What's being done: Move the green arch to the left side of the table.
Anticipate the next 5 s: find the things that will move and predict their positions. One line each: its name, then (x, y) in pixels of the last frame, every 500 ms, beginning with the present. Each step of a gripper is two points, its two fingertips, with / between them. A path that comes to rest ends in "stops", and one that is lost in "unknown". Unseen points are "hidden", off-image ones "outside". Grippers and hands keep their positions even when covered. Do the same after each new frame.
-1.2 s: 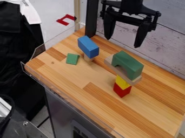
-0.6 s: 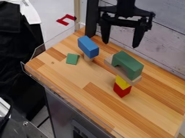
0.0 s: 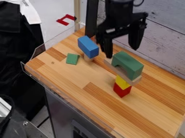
green arch block: (127, 65) (127, 65) (127, 65) (127, 65) (128, 65) (130, 62) (103, 60) (86, 68) (84, 77) (82, 79) (80, 80)
black robot gripper: (109, 58)/(135, 50) (114, 62)/(138, 52) (117, 65)/(140, 55) (119, 69)/(139, 61) (124, 69)/(137, 63) (126, 66)/(139, 60) (99, 65)/(111, 57) (82, 73)/(95, 65) (80, 83)/(91, 74) (78, 85)/(89, 76) (75, 86)/(88, 76)

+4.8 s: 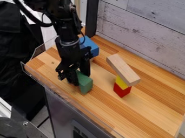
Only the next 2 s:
black robot gripper: (77, 86)/(87, 77) (74, 81)/(91, 70) (77, 54)/(99, 44) (84, 32)/(111, 27) (94, 37)/(121, 33)

